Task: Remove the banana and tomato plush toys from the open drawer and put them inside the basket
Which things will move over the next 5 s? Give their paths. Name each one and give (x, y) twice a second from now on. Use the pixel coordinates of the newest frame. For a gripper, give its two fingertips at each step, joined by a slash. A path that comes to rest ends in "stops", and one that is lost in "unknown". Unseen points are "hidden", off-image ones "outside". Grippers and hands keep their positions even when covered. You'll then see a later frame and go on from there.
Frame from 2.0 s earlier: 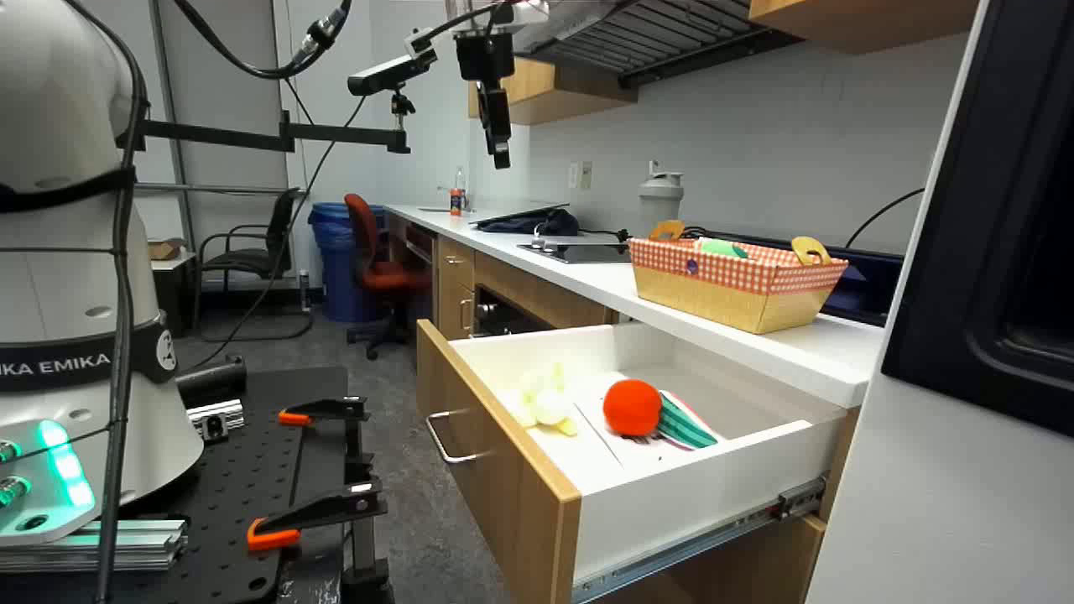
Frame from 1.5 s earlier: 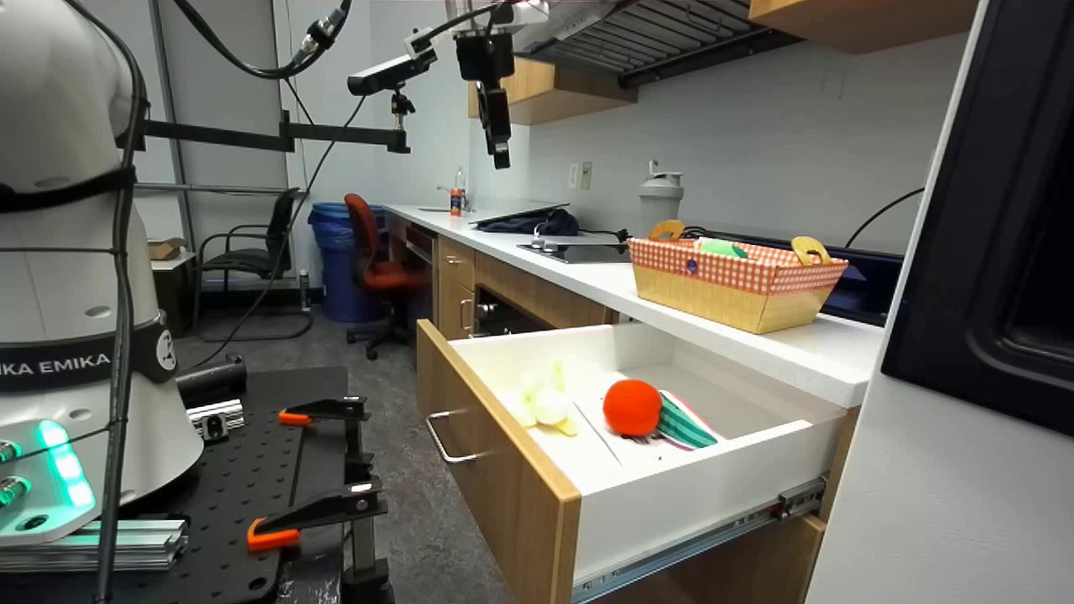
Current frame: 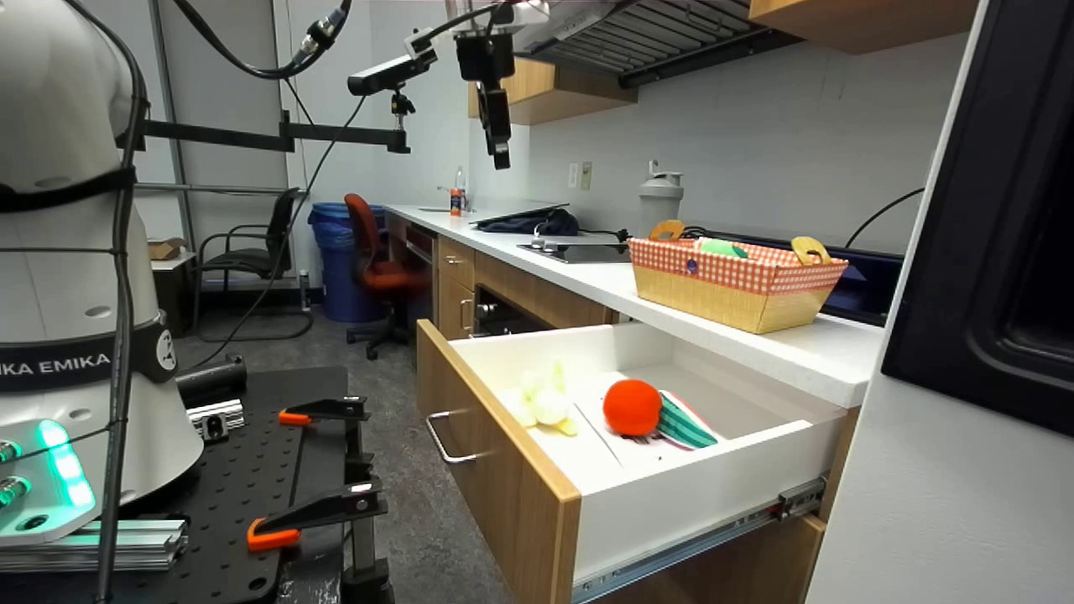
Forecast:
yellow banana plush toy: (544, 403) (544, 403) (544, 403) (544, 403) (544, 403) (544, 403) (544, 403) (544, 403) (546, 402) (547, 398) (547, 360)
gripper: (503, 168)/(496, 155) (506, 178)/(500, 165) (525, 195)/(519, 185) (541, 246)/(542, 233) (547, 300)/(559, 281) (549, 340)/(571, 317) (542, 365)/(567, 341) (539, 390)/(566, 367) (544, 417)/(566, 399) (554, 411)/(560, 405) (551, 369)/(553, 366)

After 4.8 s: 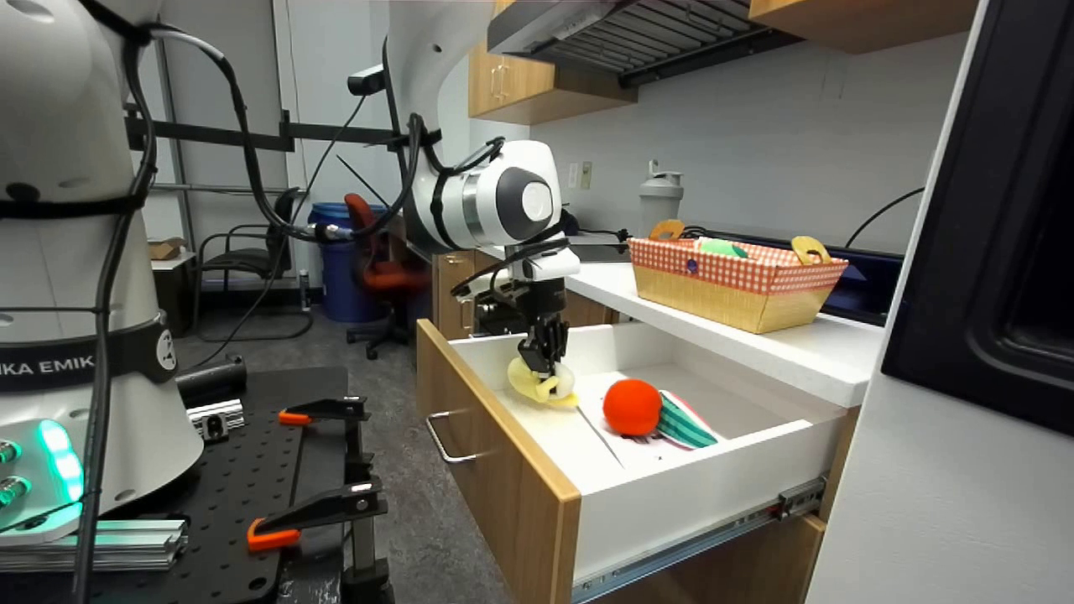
yellow banana plush toy: (542, 383) (553, 327) (569, 278) (583, 247) (587, 237) (593, 238) (626, 226) (655, 217) (682, 212) (708, 206) (714, 212)
gripper: (551, 389)/(553, 386) (562, 335)/(564, 333) (585, 283)/(586, 282) (602, 247)/(601, 247) (605, 239)/(604, 238) (607, 242)/(605, 241) (640, 227)/(637, 228) (683, 197)/(680, 198) (712, 187)/(708, 189) (732, 199)/(728, 200) (735, 206)/(732, 208)

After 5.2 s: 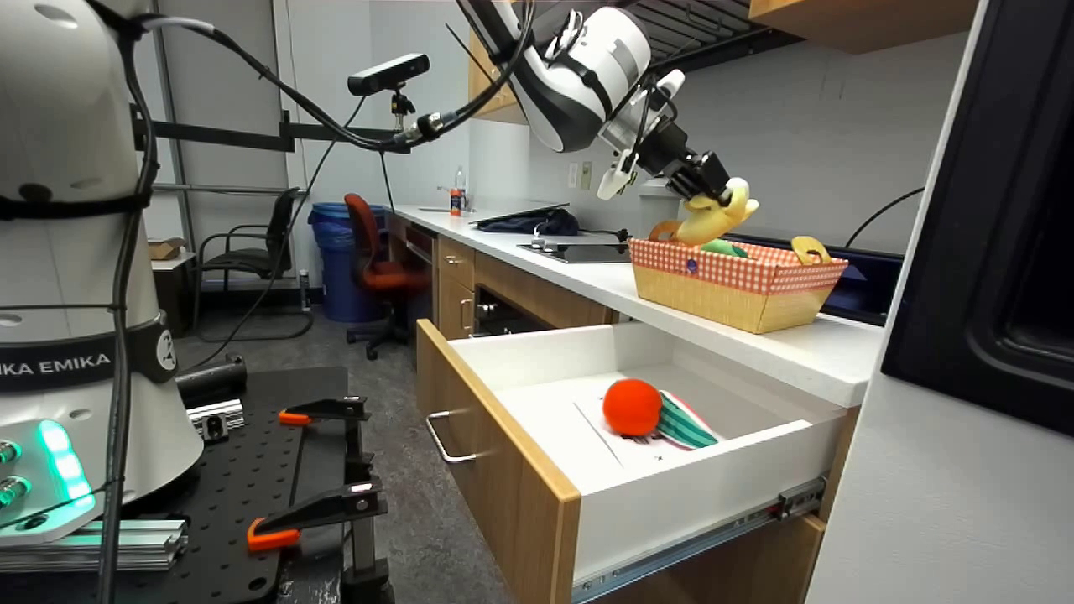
gripper: (737, 208)/(729, 210) (737, 204)/(714, 212) (729, 194)/(702, 203) (728, 159)/(703, 169) (701, 151)/(686, 159) (674, 162)/(670, 164) (666, 183)/(672, 180) (646, 216)/(660, 211) (636, 248)/(652, 243) (631, 287)/(647, 281) (635, 308)/(647, 297)

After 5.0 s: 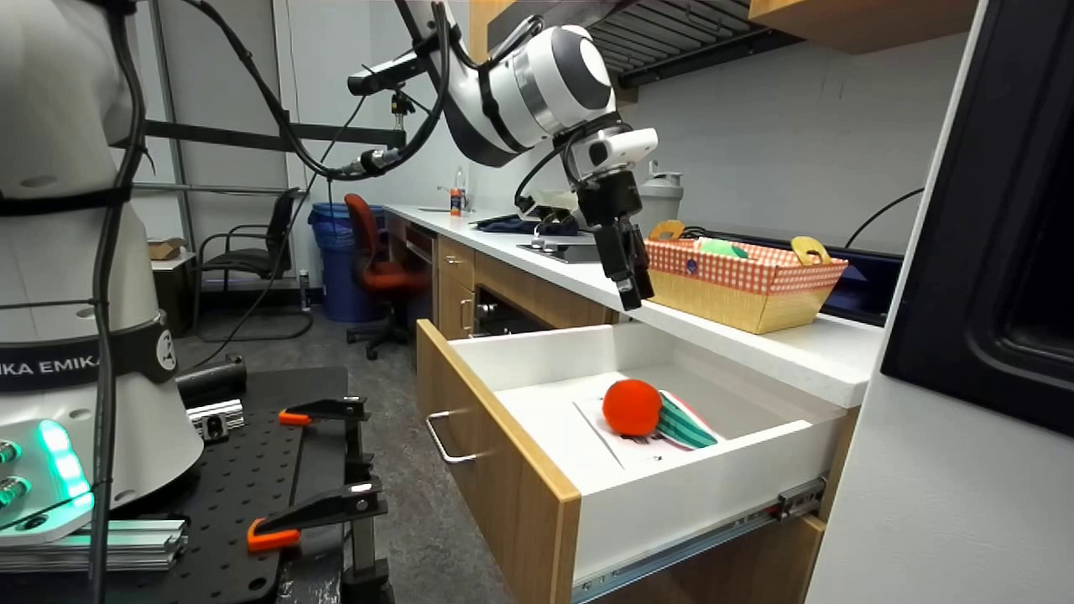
red tomato plush toy: (631, 408) (631, 408) (631, 408) (631, 408) (632, 408) (636, 410) (638, 392) (638, 363) (637, 326) (634, 268) (632, 220)
gripper: (635, 308)/(647, 297) (634, 332)/(646, 319) (628, 355)/(639, 340) (628, 376)/(637, 360) (635, 391)/(642, 372) (648, 407)/(653, 393) (658, 405)/(660, 399) (657, 381)/(659, 377) (652, 319)/(653, 316) (647, 260)/(647, 258) (644, 209)/(644, 207)

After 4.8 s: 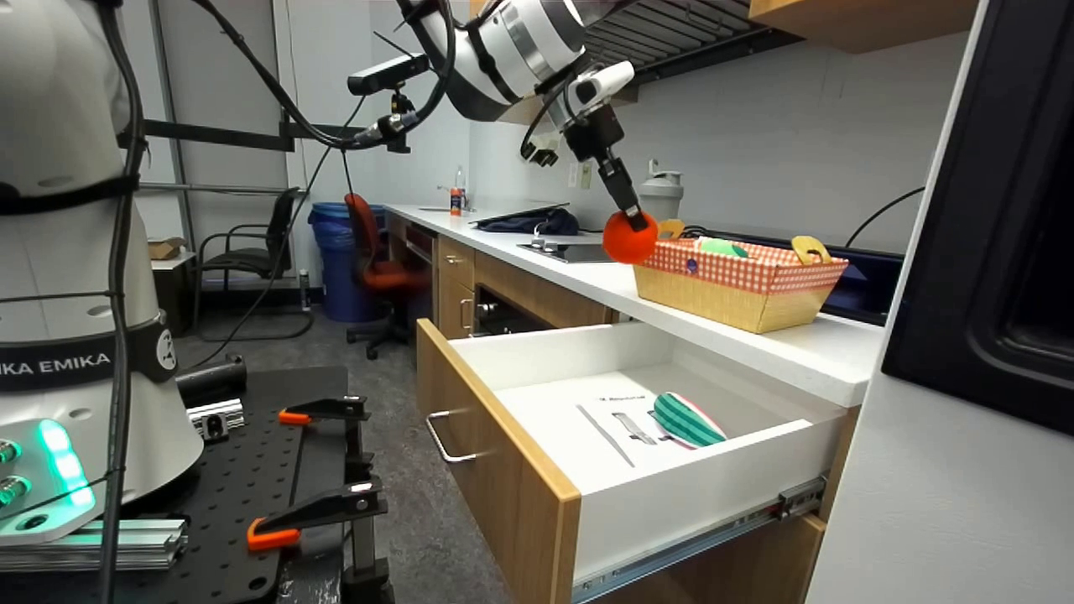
red tomato plush toy: (629, 237) (637, 196) (658, 181) (683, 185) (701, 210) (695, 234) (691, 253) stops
gripper: (643, 228)/(642, 226) (650, 185)/(649, 183) (668, 162)/(666, 161) (696, 171)/(692, 170) (713, 196)/(708, 196) (715, 215)/(702, 213) (718, 208)/(697, 206) (715, 194)/(694, 191) (706, 162)/(690, 157) (672, 153)/(669, 143) (642, 168)/(654, 153)

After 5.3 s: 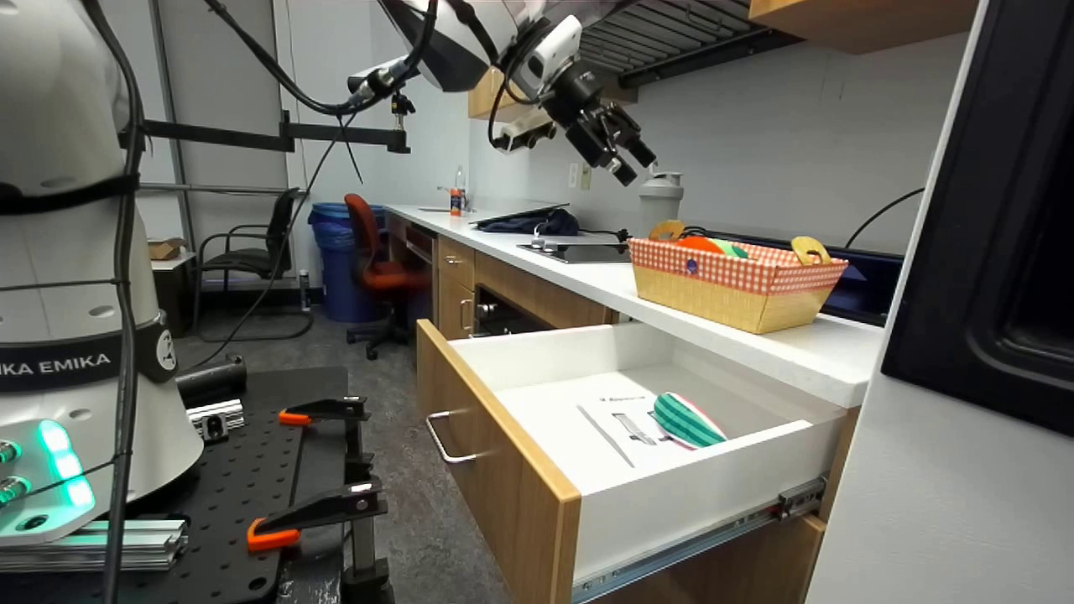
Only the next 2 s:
gripper: (633, 179)/(651, 161) (630, 199)/(653, 180) (619, 222)/(646, 204) (607, 238)/(637, 220) (607, 238)/(637, 220)

